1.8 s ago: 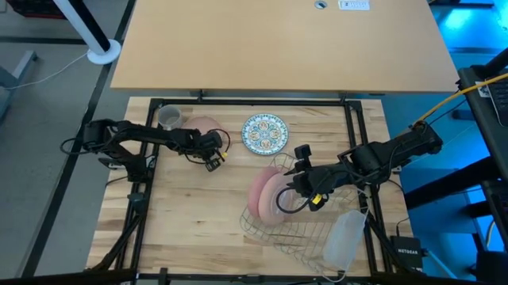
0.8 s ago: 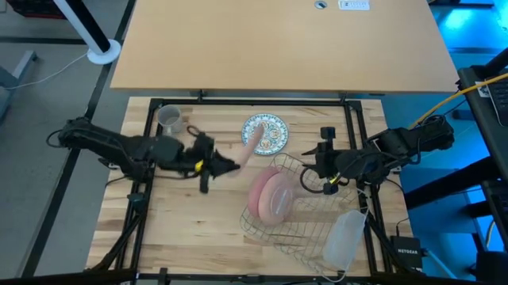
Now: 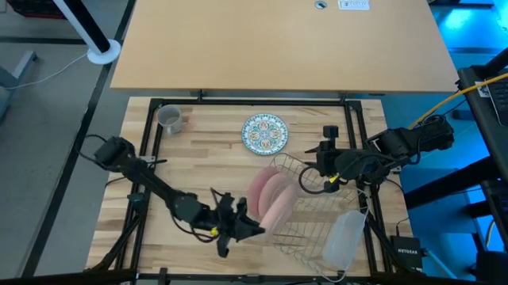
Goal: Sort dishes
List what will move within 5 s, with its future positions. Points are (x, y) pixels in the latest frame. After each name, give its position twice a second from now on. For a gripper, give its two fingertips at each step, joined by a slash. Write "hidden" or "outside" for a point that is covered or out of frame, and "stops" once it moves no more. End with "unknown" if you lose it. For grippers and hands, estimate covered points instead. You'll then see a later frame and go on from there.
light pink plate: (279, 211) (286, 213) (288, 208) (286, 204) (285, 197) (284, 188) (285, 184) (285, 180) (283, 178) stops
wire dish rack: (303, 215) (303, 215) (303, 215) (302, 213) (302, 211) (302, 207) (303, 205) (303, 203) stops
dark pink plate: (265, 192) (265, 192) (266, 191) (267, 187) (268, 182) (271, 173) (273, 169) (275, 165) (275, 163) stops
light pink plate: (277, 199) (277, 199) (278, 197) (277, 194) (277, 188) (278, 181) (279, 177) (280, 173) stops
clear plastic container: (344, 240) (344, 240) (343, 240) (340, 240) (338, 238) (335, 236) (333, 234) (330, 233) stops
robot's left gripper: (264, 229)/(264, 229) (279, 218)/(279, 218) (283, 208)/(283, 208) (283, 205)/(283, 205) (283, 196)/(284, 197) (283, 188)/(285, 190) (283, 185)/(285, 187) (284, 170)/(286, 172) (285, 166)/(287, 170) stops
robot's right gripper: (305, 162)/(305, 153) (308, 161)/(308, 152) (310, 159)/(310, 150) (311, 160)/(311, 151) (309, 168)/(308, 159) (305, 174)/(303, 165) (291, 178)/(289, 170) (294, 180)/(291, 172) (295, 180)/(292, 172) (297, 184)/(294, 176) (289, 162)/(287, 154)

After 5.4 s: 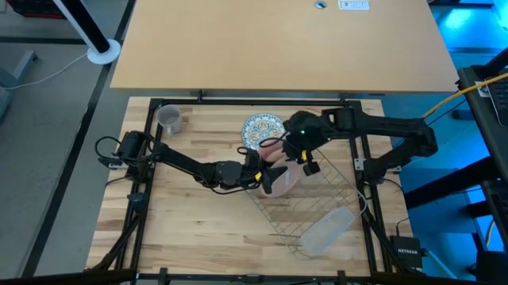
robot's left gripper: (285, 164)/(287, 168) (284, 165)/(287, 168) (284, 164)/(287, 168) (278, 160)/(280, 165) (255, 153)/(259, 159) (241, 140)/(245, 144) (237, 134)/(237, 140) (246, 138)/(244, 144) (249, 141)/(247, 146) (251, 140)/(248, 145) (251, 138)/(251, 138)
robot's right gripper: (287, 161)/(283, 154) (290, 166)/(286, 159) (295, 169)/(291, 162) (295, 167)/(292, 160) (296, 164)/(294, 157) stops

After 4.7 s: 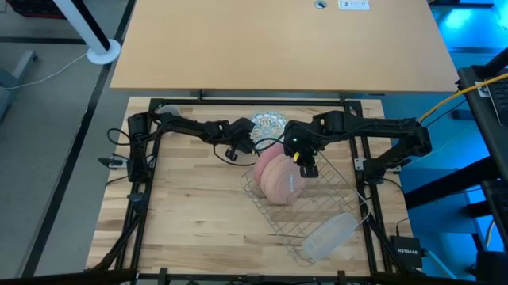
patterned white plate: (267, 131) (263, 126) (258, 129) (251, 135) (245, 138) (238, 134) (231, 127) (235, 126) (239, 139) (249, 152) (256, 159)
robot's left gripper: (250, 140)/(249, 142) (250, 137)/(250, 137) (247, 141)/(247, 141) (239, 146)/(239, 146) (235, 152)/(235, 152) (229, 147)/(229, 147) (222, 140)/(222, 140) (222, 138)/(222, 138) (226, 148)/(226, 148) (234, 161)/(234, 161) (244, 172)/(244, 172)
robot's right gripper: (295, 163)/(295, 156) (296, 163)/(295, 156) (296, 163)/(295, 156) (296, 161)/(295, 154) (288, 160)/(287, 153) (273, 150)/(272, 142) (278, 140)/(278, 132) (287, 134)/(288, 126) (293, 131)/(294, 123) (291, 131)/(292, 123) (291, 138)/(292, 130)

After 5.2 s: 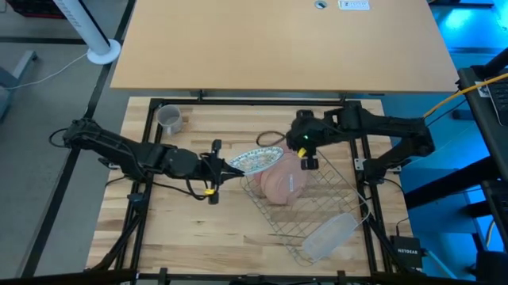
light pink plate: (285, 182) (285, 182) (285, 182) (285, 182) (286, 183) (291, 188) (297, 192) stops
patterned white plate: (256, 161) (255, 161) (254, 160) (254, 159) (253, 160) (253, 162) (253, 164) (251, 155) (265, 166) (301, 213) (317, 227)
wire dish rack: (303, 205) (303, 205) (303, 205) (303, 205) (304, 206) (309, 211) (314, 215) stops
dark pink plate: (275, 166) (275, 166) (275, 166) (275, 166) (276, 167) (281, 172) (286, 176) stops
light pink plate: (281, 176) (281, 176) (281, 176) (281, 176) (282, 177) (287, 181) (292, 186) stops
clear plastic container: (329, 237) (329, 237) (329, 237) (329, 237) (330, 238) (335, 245) (340, 251) stops
robot's left gripper: (244, 173)/(244, 173) (244, 173)/(244, 173) (246, 175)/(246, 175) (249, 178)/(249, 178) (249, 178)/(249, 178) (249, 178)/(249, 178) (249, 177)/(249, 177) (243, 164)/(243, 164) (229, 154)/(229, 154) (231, 160)/(231, 160) (247, 176)/(247, 176)
robot's right gripper: (293, 148)/(292, 139) (281, 154)/(279, 146) (285, 146)/(284, 138) (282, 165)/(280, 156) (276, 170)/(274, 162) (270, 172)/(268, 164) (269, 168)/(268, 167) (269, 161)/(268, 160) (276, 155)/(276, 155) (322, 206)/(322, 205) (341, 223)/(340, 223)

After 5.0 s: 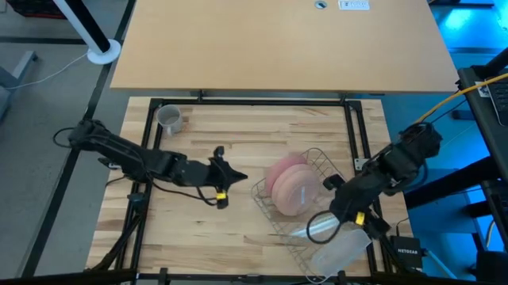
light pink plate: (298, 193) (298, 193) (297, 193) (295, 190) (288, 182) (287, 180) stops
patterned white plate: (317, 227) (321, 217) (321, 216) (316, 214) (306, 203) (304, 199) (305, 198) (301, 198) stops
wire dish rack: (315, 216) (315, 216) (315, 216) (311, 214) (302, 207) (301, 205) stops
dark pink plate: (287, 177) (287, 177) (287, 177) (285, 174) (279, 165) (277, 164) stops
light pink plate: (293, 187) (293, 187) (293, 187) (290, 184) (284, 176) (283, 174) stops
clear plastic container: (341, 253) (341, 253) (340, 253) (335, 251) (320, 244) (319, 241) stops
robot's left gripper: (247, 176)/(247, 176) (251, 188)/(251, 188) (253, 190)/(253, 190) (255, 192)/(255, 192) (255, 192)/(255, 192) (255, 192)/(255, 192) (255, 192)/(255, 192) (255, 193)/(255, 193) (276, 199)/(276, 200) (280, 196)/(280, 204) (280, 199)/(281, 206)
robot's right gripper: (341, 223)/(340, 223) (344, 215)/(344, 214) (343, 213)/(342, 212) (334, 207)/(333, 206) (327, 196)/(325, 193) (324, 196)/(320, 189) (324, 189)/(319, 181) (322, 189)/(317, 182) stops

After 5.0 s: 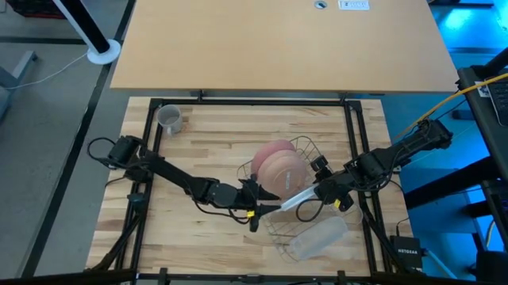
patterned white plate: (298, 199) (298, 195) (297, 193) (297, 190) (299, 189) (297, 193) (294, 196) (291, 198) stops
robot's left gripper: (280, 199)/(281, 206) (288, 198)/(289, 204) (289, 196)/(289, 197) (289, 192)/(289, 194) (289, 194)/(289, 195) (286, 196)/(286, 196) (285, 192)/(287, 195) (286, 186)/(288, 194) (272, 170)/(274, 179) (215, 145)/(216, 156) (215, 164)/(215, 173)
robot's right gripper: (318, 190)/(314, 182) (319, 190)/(314, 182) (318, 187)/(314, 179) (317, 185)/(313, 173) (320, 185)/(315, 174) (326, 181)/(321, 171) (322, 183)/(318, 172) (323, 183)/(318, 172) (324, 180)/(321, 168) (339, 153)/(339, 140) (324, 166)/(323, 155)

